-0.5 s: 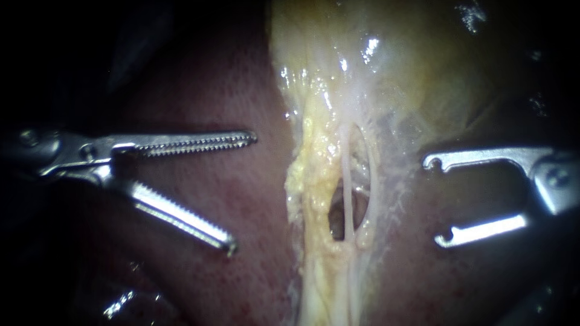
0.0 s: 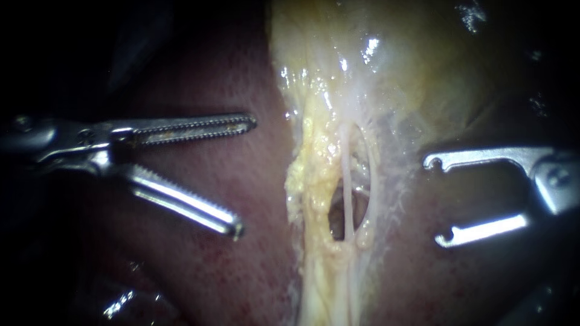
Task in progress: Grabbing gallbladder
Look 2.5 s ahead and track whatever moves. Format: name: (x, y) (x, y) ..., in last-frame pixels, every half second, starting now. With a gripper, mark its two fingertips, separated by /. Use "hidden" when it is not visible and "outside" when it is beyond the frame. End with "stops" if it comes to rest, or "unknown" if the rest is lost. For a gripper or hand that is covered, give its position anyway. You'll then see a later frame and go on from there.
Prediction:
left gripper: (254, 123)/(240, 233) (296, 136)/(294, 211) (309, 128)/(314, 187) (309, 134)/(311, 173) (308, 141)/(309, 160) (308, 145)/(307, 152)

